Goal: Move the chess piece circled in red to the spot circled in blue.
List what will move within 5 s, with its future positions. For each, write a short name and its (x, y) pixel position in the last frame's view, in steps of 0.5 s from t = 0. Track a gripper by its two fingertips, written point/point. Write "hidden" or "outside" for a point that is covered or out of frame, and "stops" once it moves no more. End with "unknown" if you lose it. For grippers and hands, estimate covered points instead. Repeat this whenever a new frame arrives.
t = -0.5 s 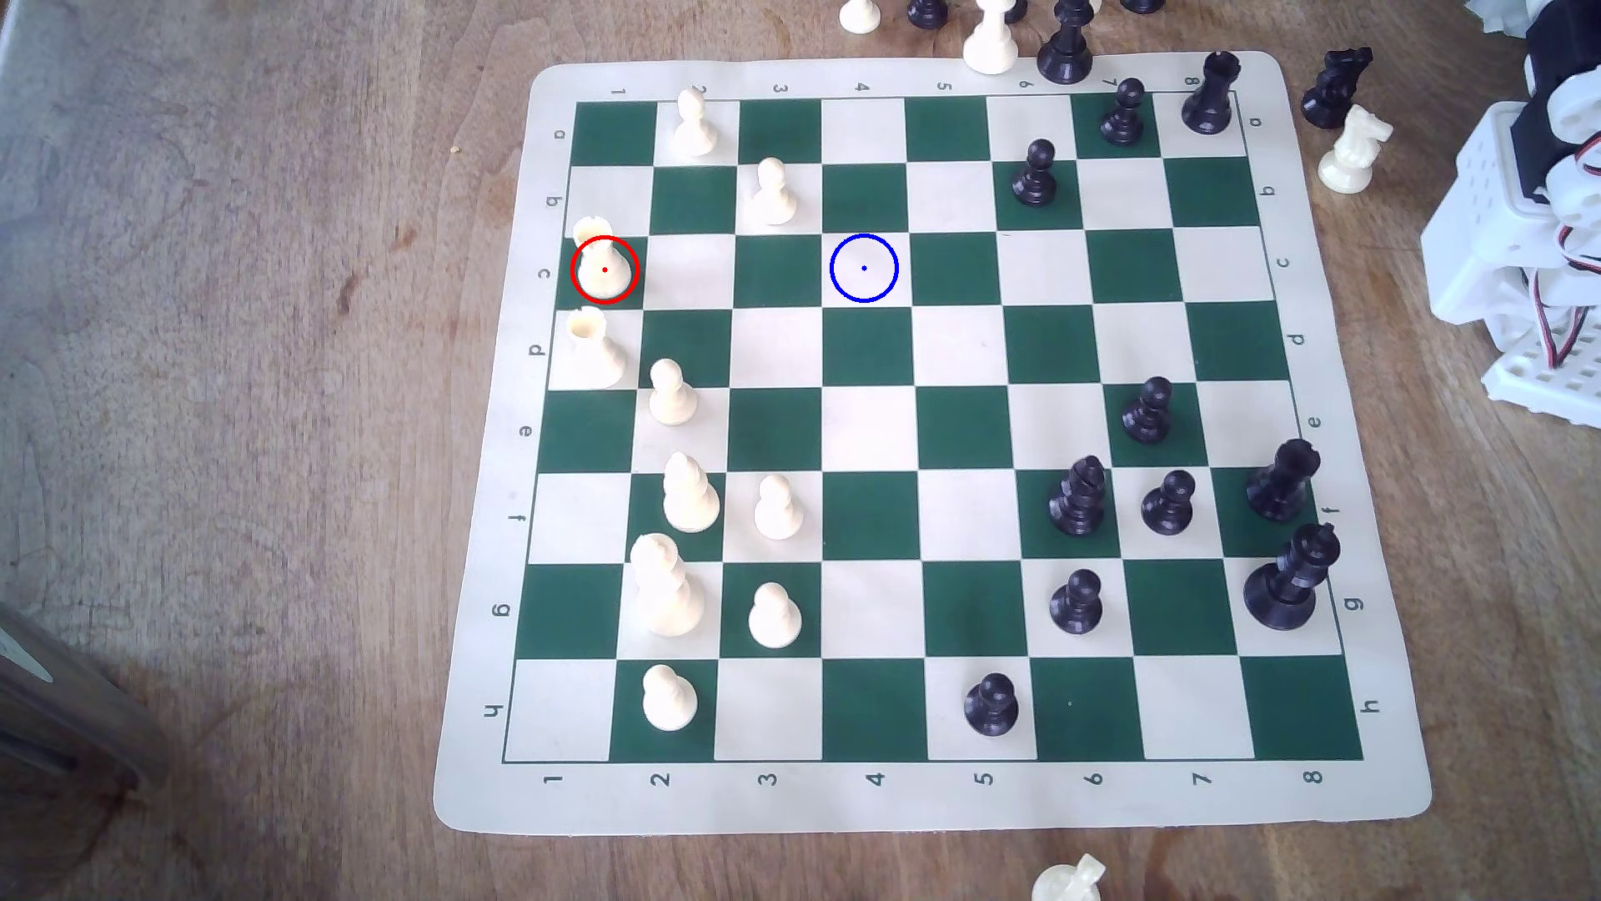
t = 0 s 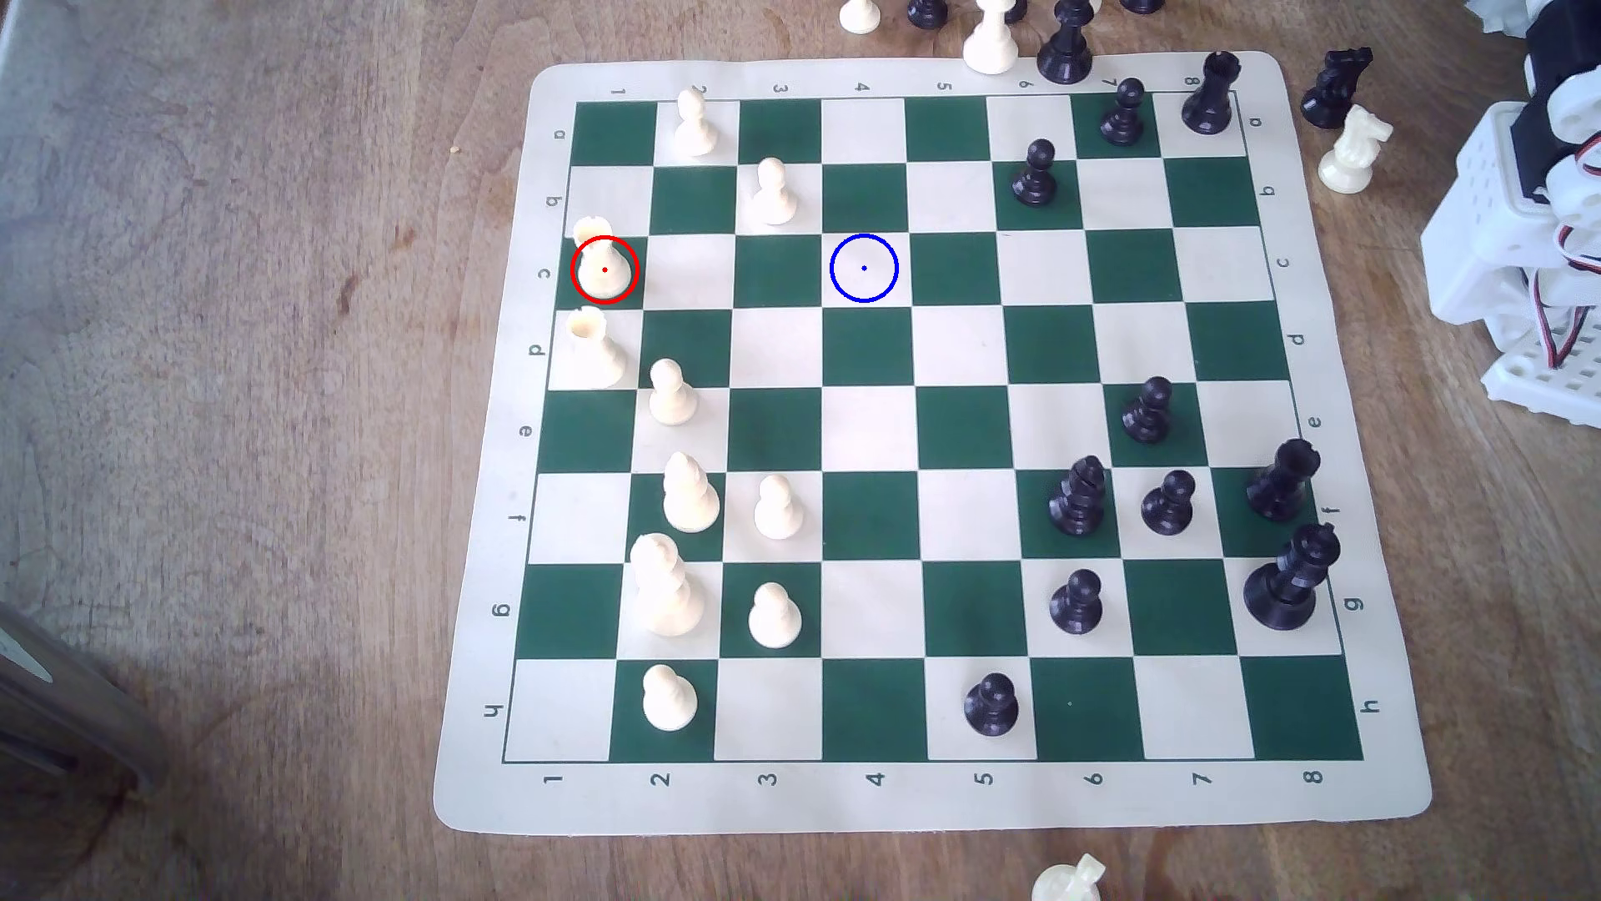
white chess piece: (600, 260) (600, 260) (600, 260) (600, 260) (600, 260) (600, 260) (600, 260) (600, 260) (598, 252) (597, 222) (662, 146)
gripper: outside outside outside (871, 58)/(871, 75) (693, 133)/(688, 156) (610, 175)/(602, 201) (591, 199)/(581, 230) (583, 207)/(573, 240) (587, 216)/(579, 245) (573, 202)/(568, 219) (640, 88)/(636, 105)

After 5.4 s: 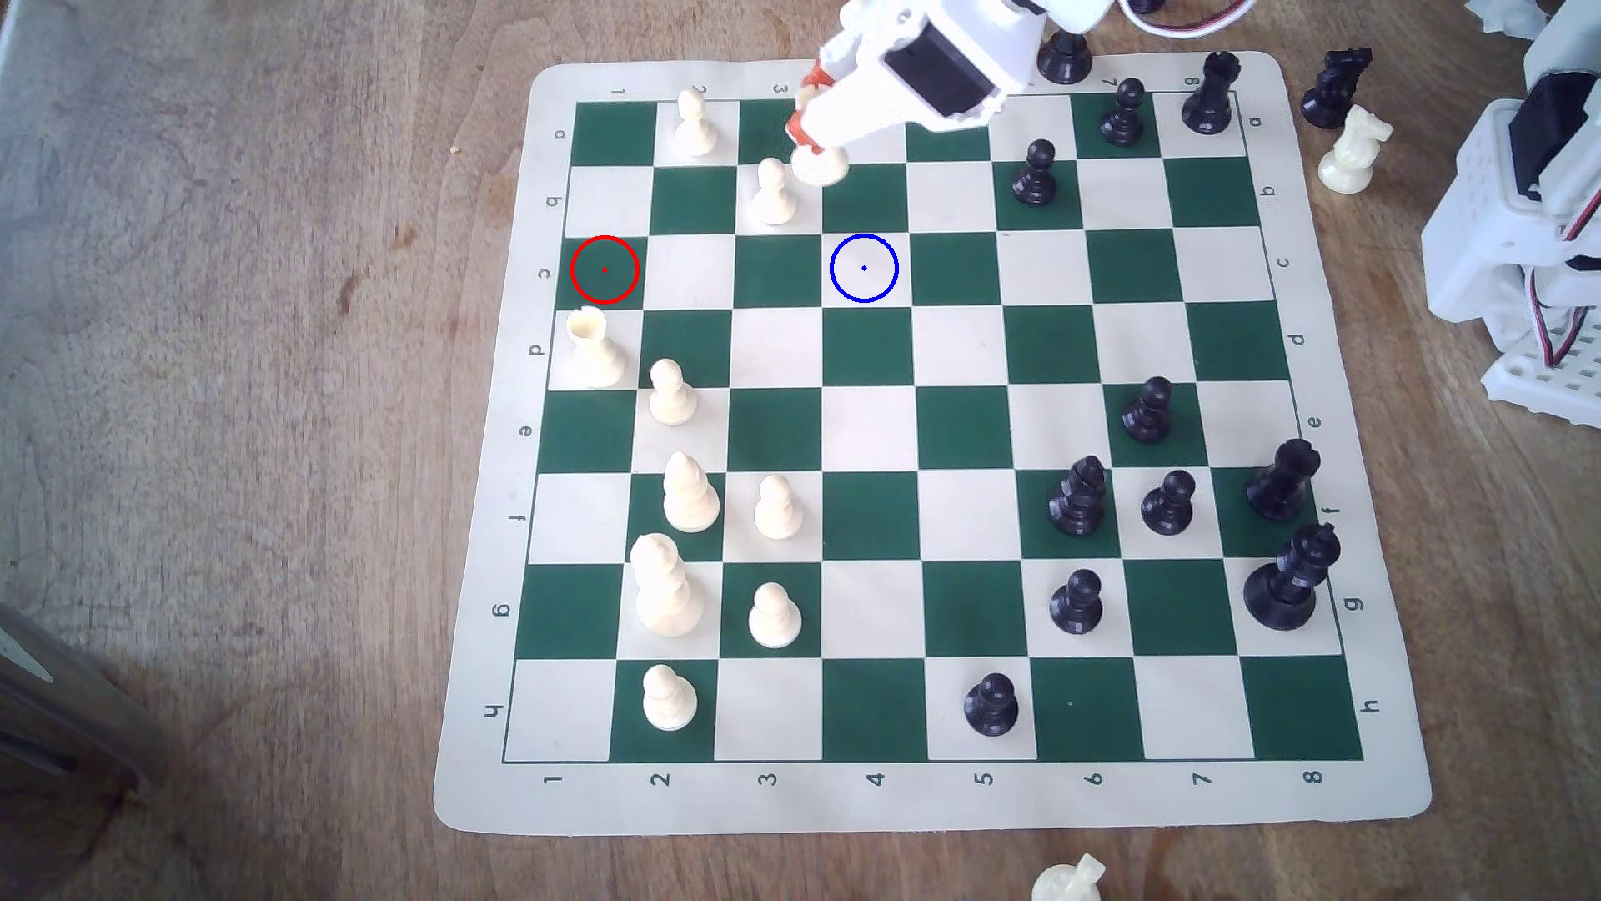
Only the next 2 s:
white chess piece: (818, 140) (834, 176) (851, 211) (863, 238) (868, 250)
gripper: (794, 96)/(790, 113) (849, 170)/(846, 187) (834, 204)/(832, 221) (835, 192)/(833, 209) (849, 208)/(847, 225)

